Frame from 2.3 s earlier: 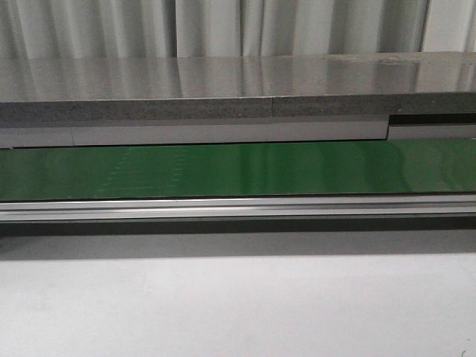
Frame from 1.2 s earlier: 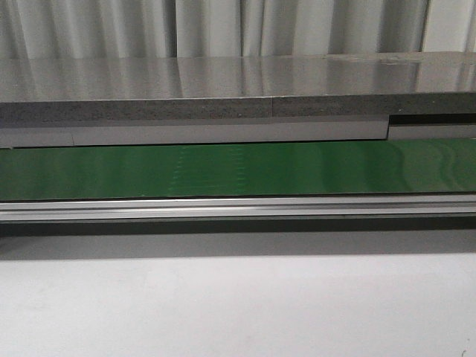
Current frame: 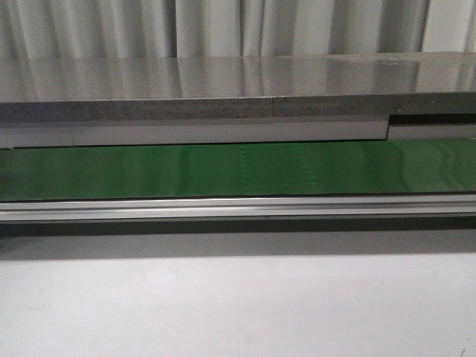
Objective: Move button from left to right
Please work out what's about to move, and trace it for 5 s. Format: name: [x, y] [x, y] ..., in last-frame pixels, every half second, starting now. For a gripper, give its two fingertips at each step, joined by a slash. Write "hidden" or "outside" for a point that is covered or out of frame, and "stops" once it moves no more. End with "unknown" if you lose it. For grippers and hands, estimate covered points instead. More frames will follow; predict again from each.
black push button with yellow cap: hidden [1, 153] [13, 158] [31, 162] [59, 162] [87, 161] [120, 161] [154, 160] [189, 159] [220, 159] [251, 158]

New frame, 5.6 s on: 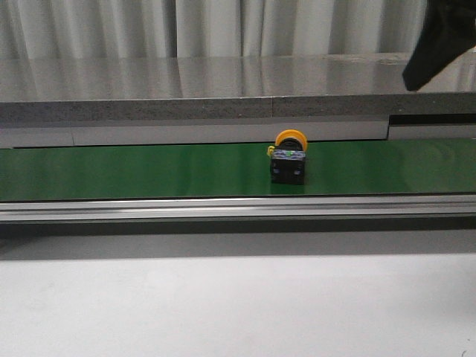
black push button with yellow cap: [288, 158] [321, 157] [357, 156] [367, 126] hidden hidden hidden hidden hidden hidden hidden
robot's right gripper: [415, 81]/outside [338, 117]/[396, 123] [328, 158]/[380, 159] [336, 143]/[370, 143] [455, 75]/outside outside outside outside outside outside outside

